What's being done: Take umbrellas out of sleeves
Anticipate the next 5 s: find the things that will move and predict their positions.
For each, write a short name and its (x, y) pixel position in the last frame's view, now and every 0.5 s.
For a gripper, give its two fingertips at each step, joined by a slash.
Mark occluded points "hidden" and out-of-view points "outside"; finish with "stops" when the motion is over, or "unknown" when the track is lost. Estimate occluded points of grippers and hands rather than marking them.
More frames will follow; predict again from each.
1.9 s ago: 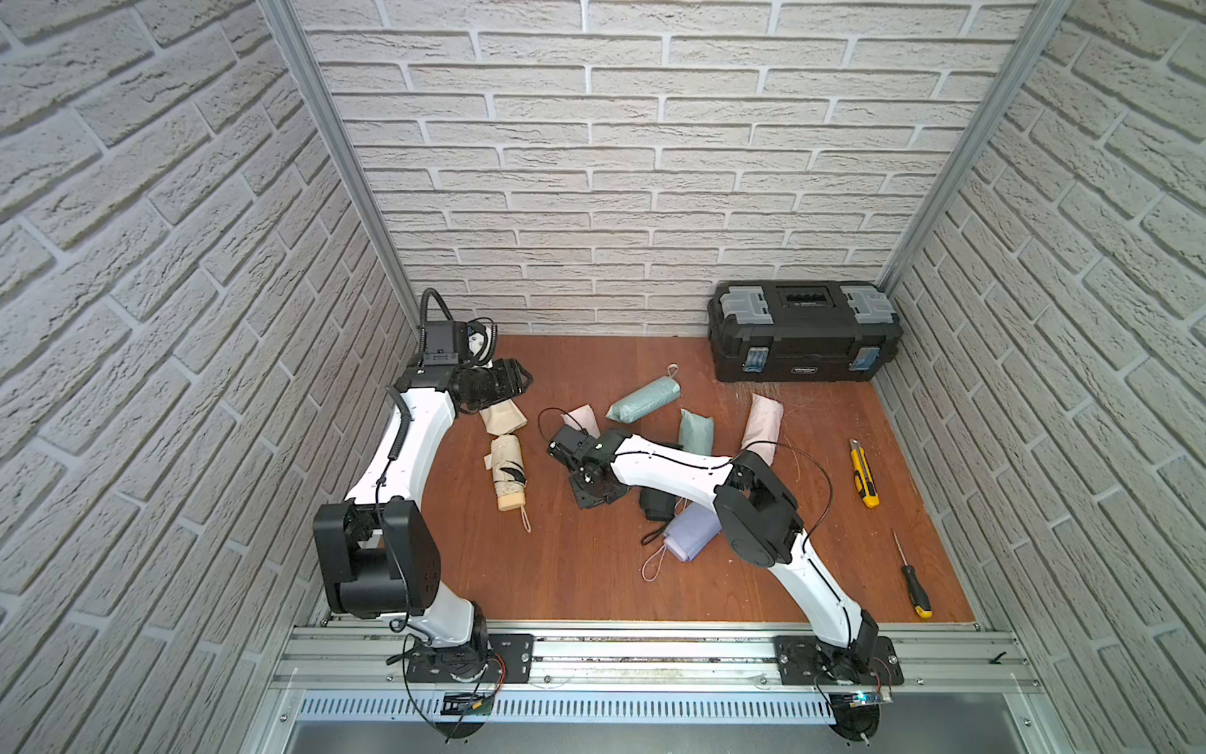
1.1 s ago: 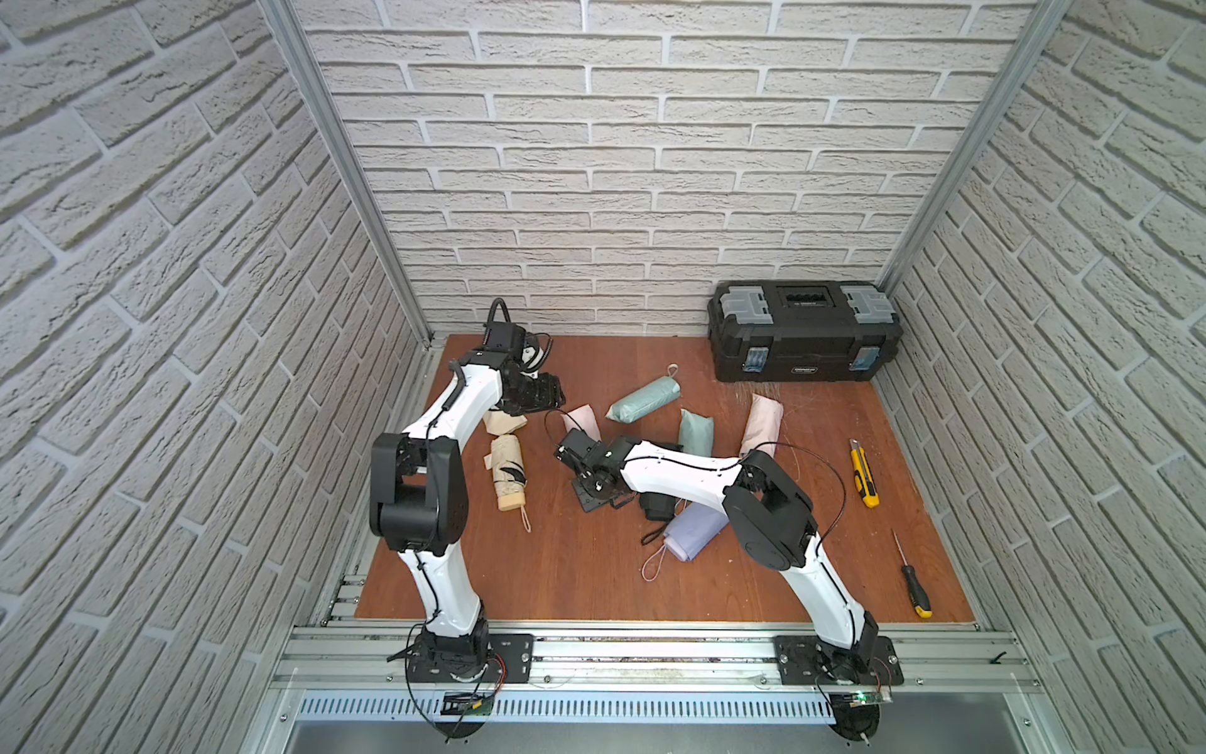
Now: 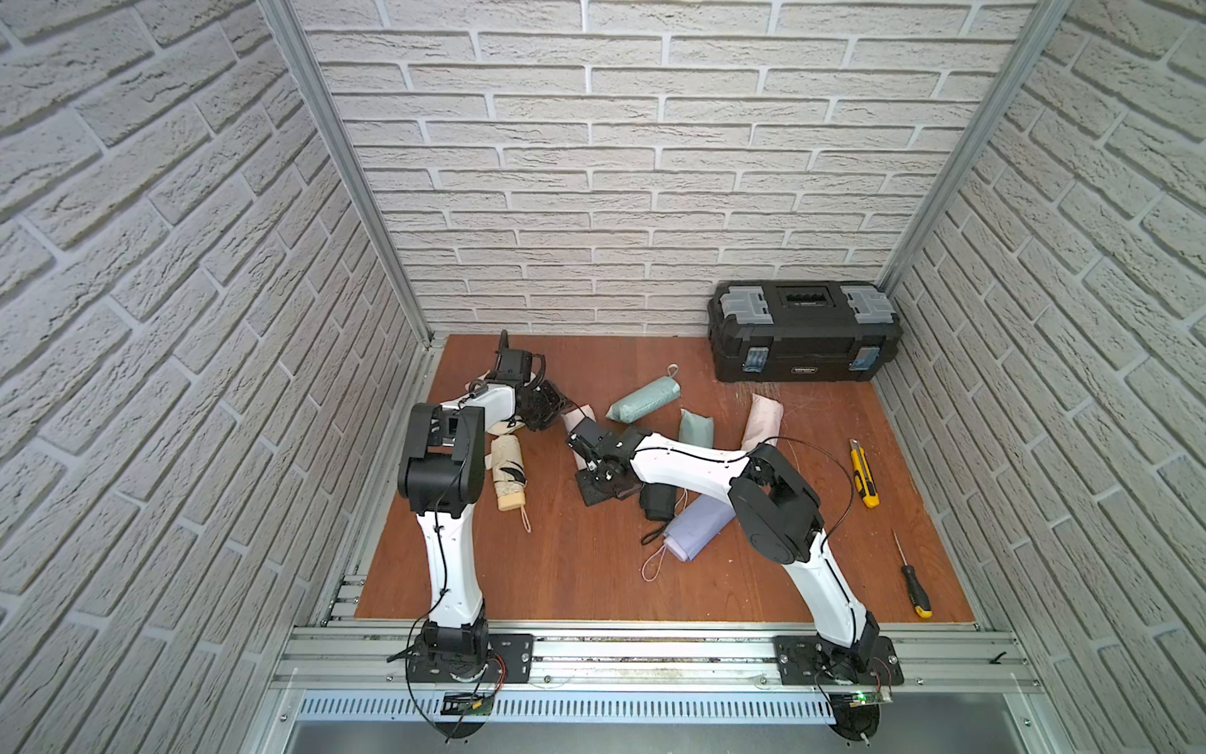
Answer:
robot's left gripper: (559, 418)/(572, 405) (570, 407)/(571, 407) (565, 414)/(574, 404) (567, 419)/(576, 408) (574, 415)/(575, 414) (568, 415)/(568, 414) (561, 412)/(561, 411) (553, 412)/(554, 411) (548, 407)/(549, 407) (546, 405)/(558, 395) (558, 377)/(567, 374)
robot's right gripper: (593, 493)/(594, 493) (594, 493)/(594, 493) (594, 493)/(594, 493) (594, 493)/(594, 493) (594, 493)/(594, 493) (596, 495)/(596, 495) (595, 498)/(595, 498) (598, 502)/(599, 502) (601, 504)/(602, 504) (599, 509)/(619, 500) (614, 497)/(615, 497)

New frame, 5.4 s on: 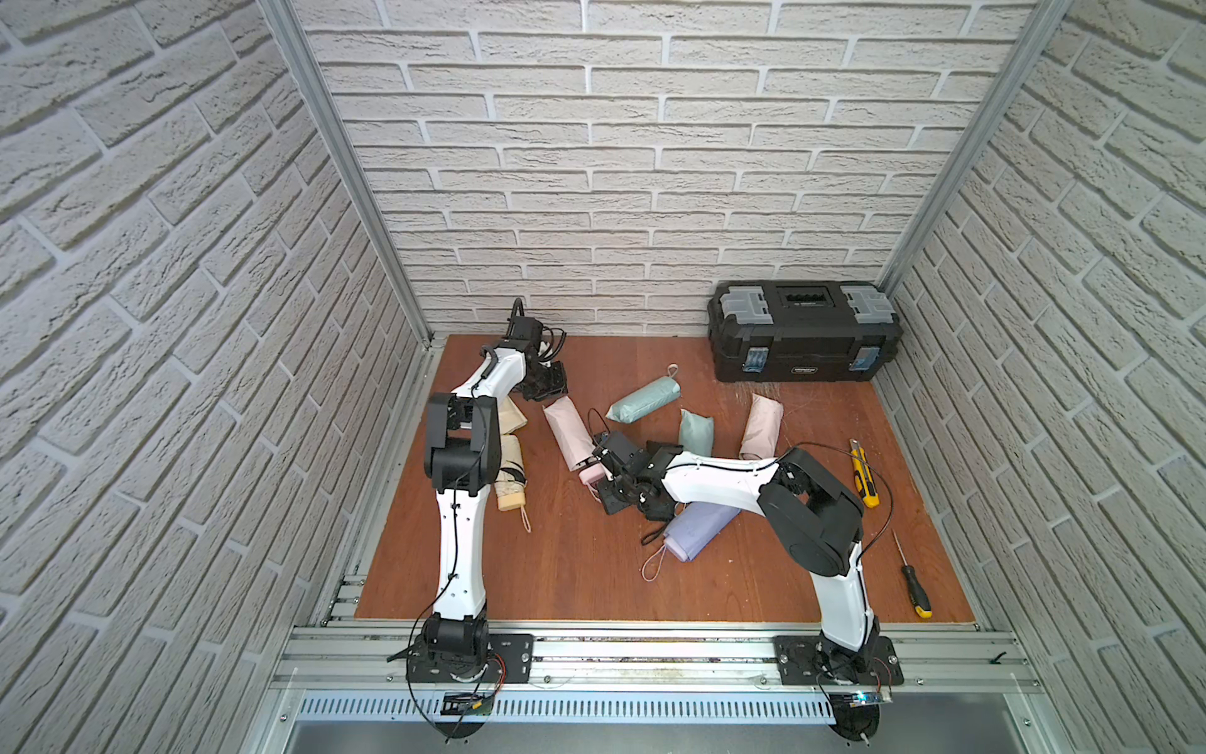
robot's left gripper: (559, 395)/(568, 392) (561, 405)/(570, 402) (565, 409)/(573, 406) (574, 404)/(579, 403) (577, 405)/(579, 404) (582, 407)/(584, 406) (567, 409)/(579, 406) (550, 410)/(567, 404) (550, 416)/(566, 410) stops
robot's right gripper: (608, 494)/(608, 493) (604, 499)/(604, 499) (584, 488)/(584, 488) (580, 474)/(581, 474) (594, 471)/(595, 471) (598, 473)/(599, 473) (617, 477)/(621, 475) (594, 488)/(613, 476) (600, 493)/(621, 481) (603, 491)/(611, 486) (606, 491)/(608, 490)

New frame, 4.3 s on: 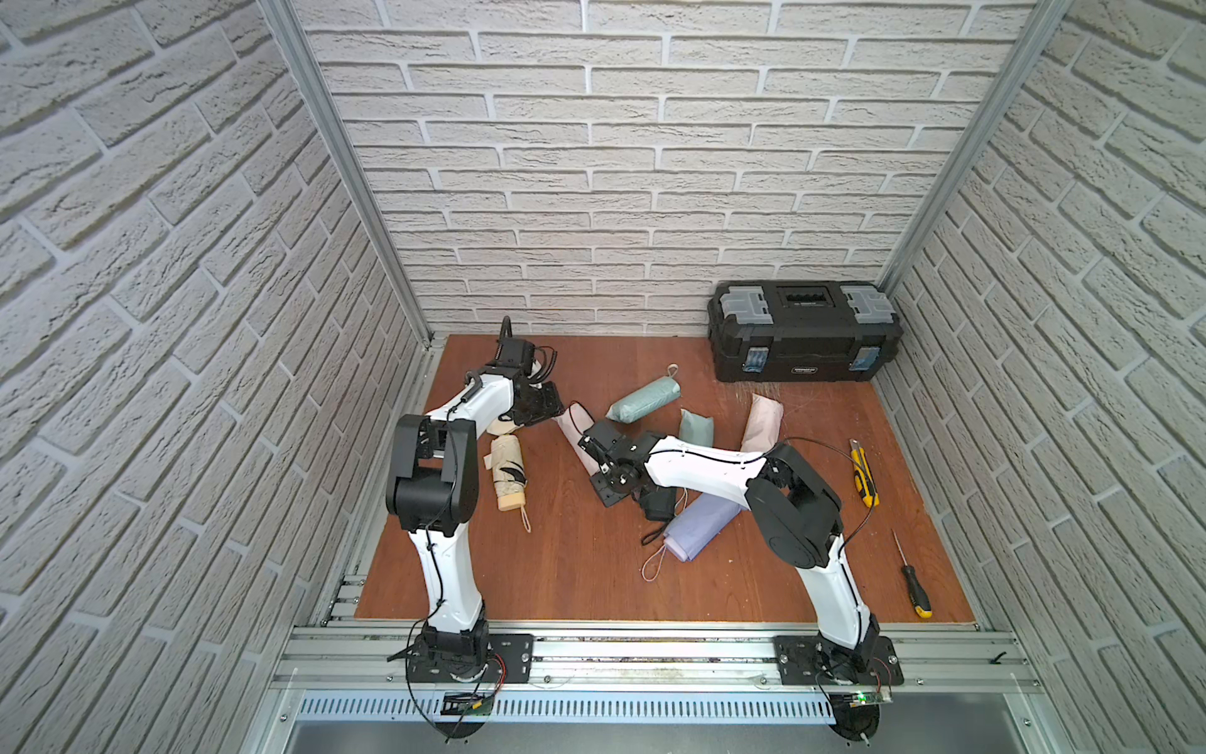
robot's left gripper: (547, 417)/(564, 411) (552, 425)/(567, 413) (553, 421)/(562, 405) (562, 415)/(563, 411) (556, 414)/(556, 414) (548, 406)/(548, 405) (545, 395)/(545, 394) stops
robot's right gripper: (604, 491)/(617, 483) (606, 492)/(608, 490) (607, 491)/(608, 491) (607, 491)/(607, 491) (608, 492)/(608, 492) (613, 499)/(614, 498) (614, 504)/(615, 504) (596, 486)/(622, 470) (578, 467)/(602, 452) (576, 455)/(602, 438) (576, 460)/(595, 447)

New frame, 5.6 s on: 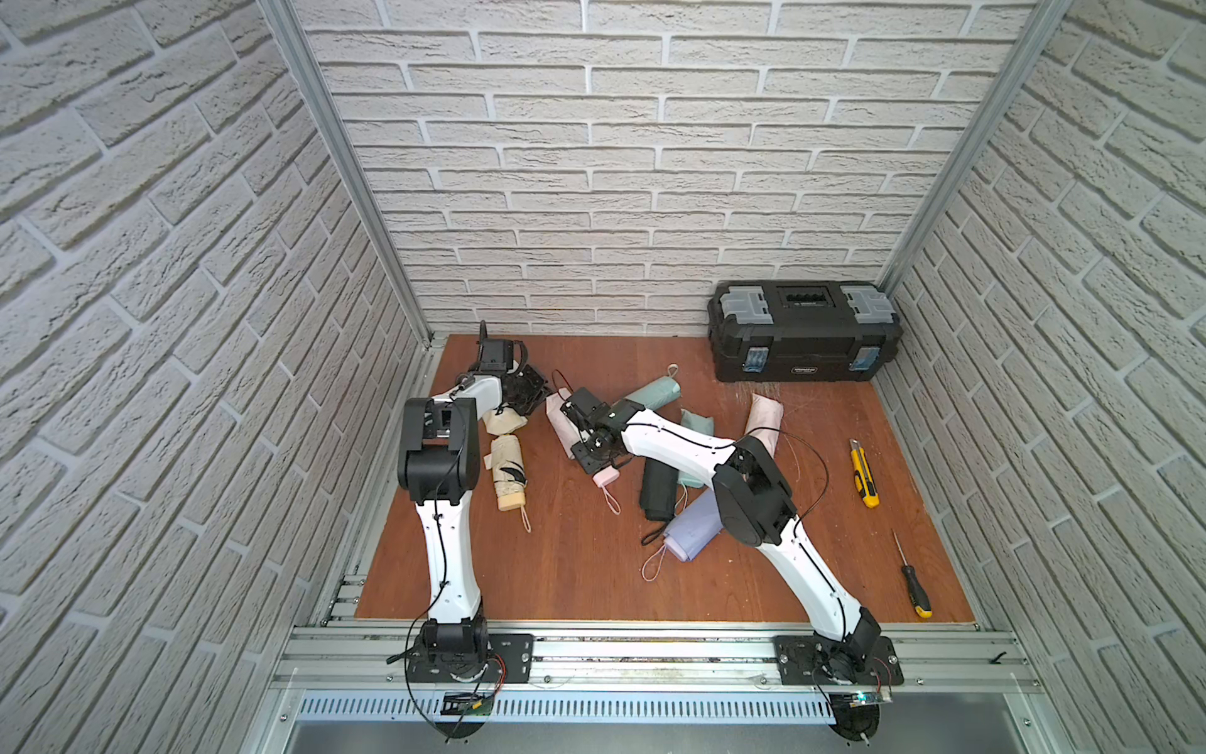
pink folding umbrella: (580, 437) (586, 449) (588, 458) (587, 461) (583, 463) (577, 466) stops
pink umbrella sleeve: (569, 422) (571, 417) (551, 396) (542, 386) stops
robot's left gripper: (550, 393)/(551, 392) (548, 388)/(549, 387) (531, 349)/(531, 349) (531, 360)/(532, 359) (527, 353)/(530, 347) (529, 365)/(539, 350) (549, 395)/(564, 385) (538, 407)/(556, 399) (525, 418)/(543, 410) (527, 423)/(542, 419) (534, 430)/(549, 428)
robot's right gripper: (586, 460)/(597, 453) (592, 467)/(603, 460) (590, 477)/(601, 470) (590, 477)/(601, 471) (587, 480)/(598, 473) (570, 481)/(592, 469) (588, 488)/(609, 476) (604, 513)/(625, 502) (603, 516)/(623, 505) stops

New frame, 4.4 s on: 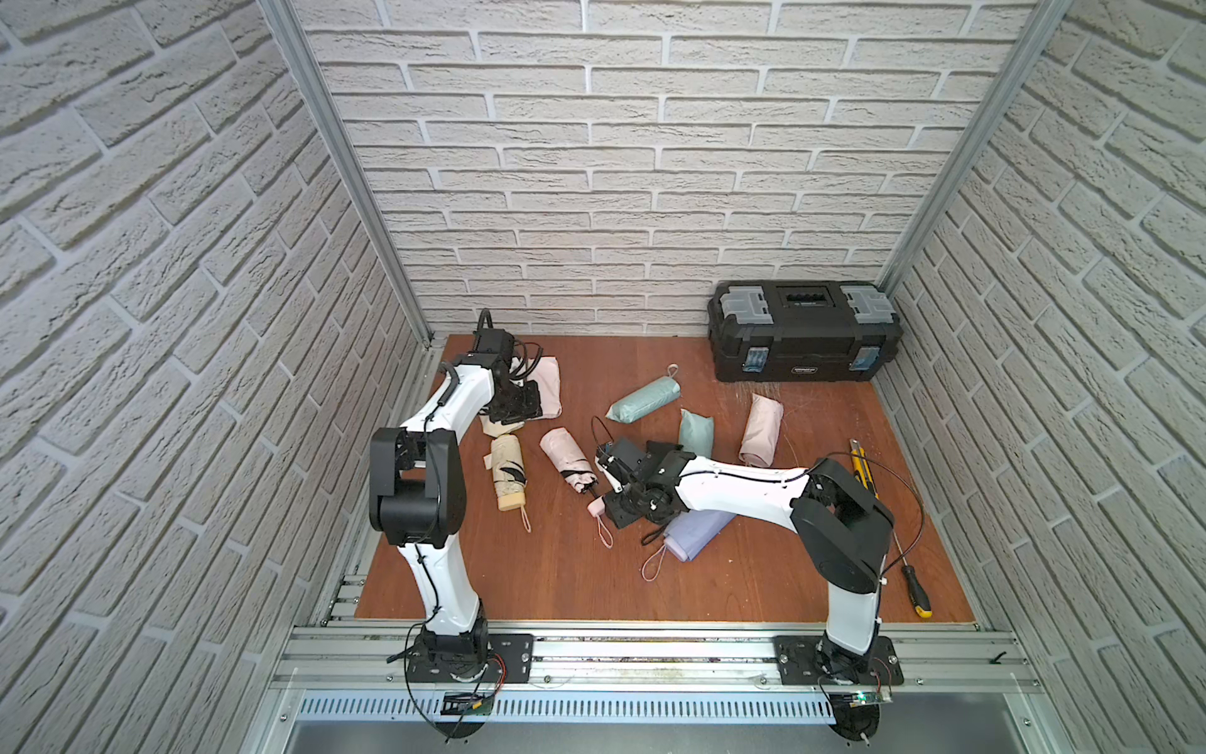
robot's left gripper: (526, 419)/(542, 414) (532, 429)/(546, 426) (540, 434)/(554, 431) (565, 432)/(577, 433) (559, 434)/(570, 434) (541, 430)/(556, 429) (549, 399)/(570, 398) (605, 421)/(621, 418) (615, 437)/(631, 433) (623, 424)/(639, 420) (590, 409)/(606, 404)
robot's right gripper: (607, 514)/(622, 506) (607, 512)/(616, 507) (600, 514)/(608, 509) (592, 511)/(601, 507) (592, 510)/(601, 505) (576, 506)/(585, 501) (609, 469)/(623, 463) (639, 381)/(660, 379) (641, 369)/(661, 367) (641, 382)/(659, 381) (618, 407)/(636, 407)

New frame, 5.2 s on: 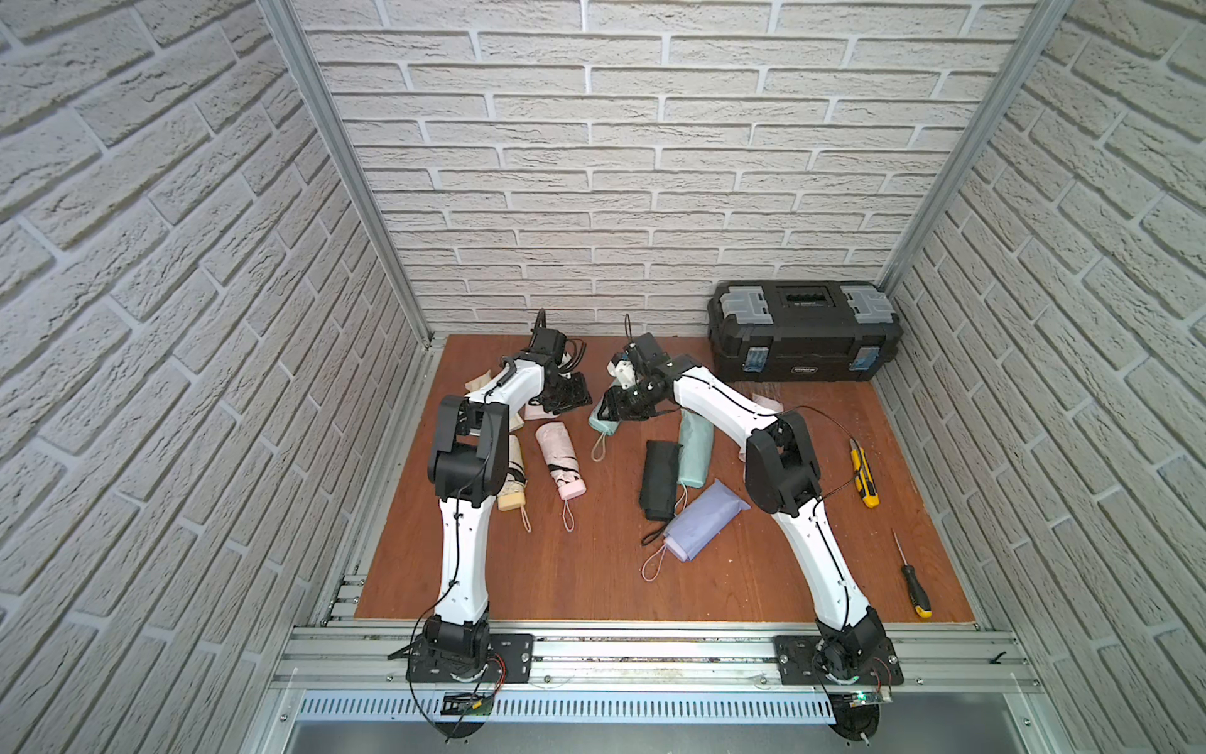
robot's left gripper: (577, 408)/(593, 402) (591, 419)/(607, 414) (584, 418)/(601, 413) (581, 419)/(598, 414) (573, 420)/(590, 414) (568, 418)/(585, 411) (554, 386)/(573, 376) (559, 388)/(577, 376) (574, 367)/(589, 353) (592, 368)/(601, 360) (594, 374)/(594, 374)
robot's right gripper: (601, 415)/(618, 415) (605, 439)/(625, 436) (622, 440)/(643, 433) (630, 420)/(653, 413) (633, 432)/(654, 426) (637, 434)/(652, 431) (639, 434)/(640, 434) (626, 440)/(627, 440) stops

